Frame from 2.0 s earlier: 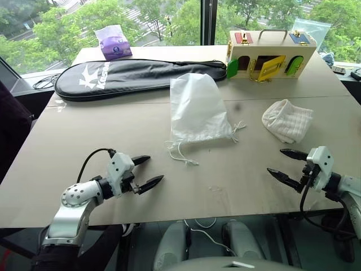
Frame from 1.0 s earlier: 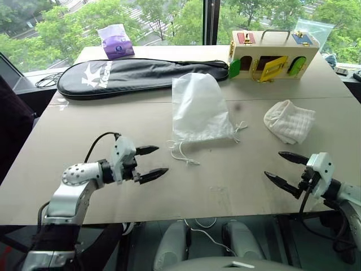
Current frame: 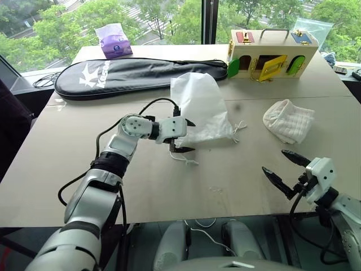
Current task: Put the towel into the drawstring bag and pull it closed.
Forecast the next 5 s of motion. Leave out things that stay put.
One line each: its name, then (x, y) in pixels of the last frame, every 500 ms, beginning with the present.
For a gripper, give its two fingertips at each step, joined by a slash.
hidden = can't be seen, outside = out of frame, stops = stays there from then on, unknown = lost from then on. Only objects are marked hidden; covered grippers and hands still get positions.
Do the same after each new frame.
white drawstring bag: (199, 111) (201, 111) (200, 110) (198, 109) (205, 99) (206, 97) (208, 97) (212, 96) (215, 96) (216, 93) (209, 89)
cream folded towel: (288, 121) (288, 121) (288, 121) (288, 121) (287, 119) (288, 117) (291, 104) (282, 85) (242, 102) (237, 106) hidden
left gripper: (196, 125)/(196, 149) (194, 139)/(194, 142) (196, 130)/(197, 133) (198, 119)/(201, 122) (200, 96)/(203, 99) (198, 90)/(201, 93) (199, 89)/(202, 92) (204, 87)/(208, 90) (211, 86)/(215, 89) (217, 89)/(221, 91) (222, 96)/(226, 99)
right gripper: (281, 151)/(262, 167) (280, 151)/(261, 168) (287, 144)/(266, 159) (297, 135)/(274, 149) (297, 118)/(275, 133) (288, 114)/(275, 123) (287, 109)/(284, 111) (283, 95)/(281, 96) (249, 103)/(251, 102) (240, 108)/(241, 108) (234, 106)/(234, 107)

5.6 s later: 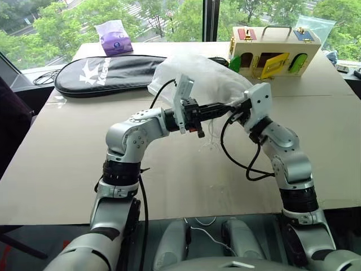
white drawstring bag: (200, 84) (215, 103) (215, 103) (216, 102) (214, 103) (216, 105) (219, 107) (222, 110) (224, 103) (228, 94) (230, 88)
left gripper: (228, 105)/(231, 108) (218, 85)/(221, 87) (217, 83)/(219, 85) (218, 83)/(221, 85) (217, 84)/(219, 85) (215, 100)/(219, 105) (213, 121)/(218, 129) (212, 142)/(218, 154) (198, 128)/(203, 137) (179, 110)/(182, 116) (160, 97)/(162, 100)
right gripper: (227, 103)/(225, 106) (239, 92)/(218, 106) (260, 101)/(240, 118) (258, 106)/(244, 122) (254, 102)/(252, 105) (264, 94)/(261, 96) (271, 83)/(268, 86) (279, 73)/(275, 75) (296, 74)/(293, 76) (318, 75)/(315, 77) (336, 76)/(332, 77)

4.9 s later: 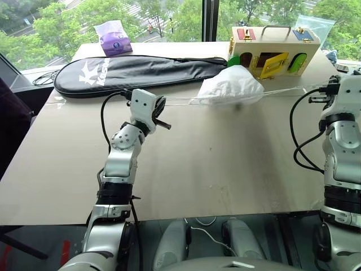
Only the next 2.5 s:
white drawstring bag: (231, 87) (212, 96) (190, 106) (183, 110) (222, 121) (230, 123)
left gripper: (164, 97)/(166, 99) (155, 102)/(157, 105) (149, 108)/(151, 111) (150, 118)/(153, 121) (185, 106)/(189, 108) (169, 126)/(173, 131)
right gripper: (336, 76)/(332, 77) (308, 87)/(301, 90) (273, 101)/(262, 106) (255, 114)/(237, 122) (300, 111)/(281, 113) (295, 130)/(275, 139)

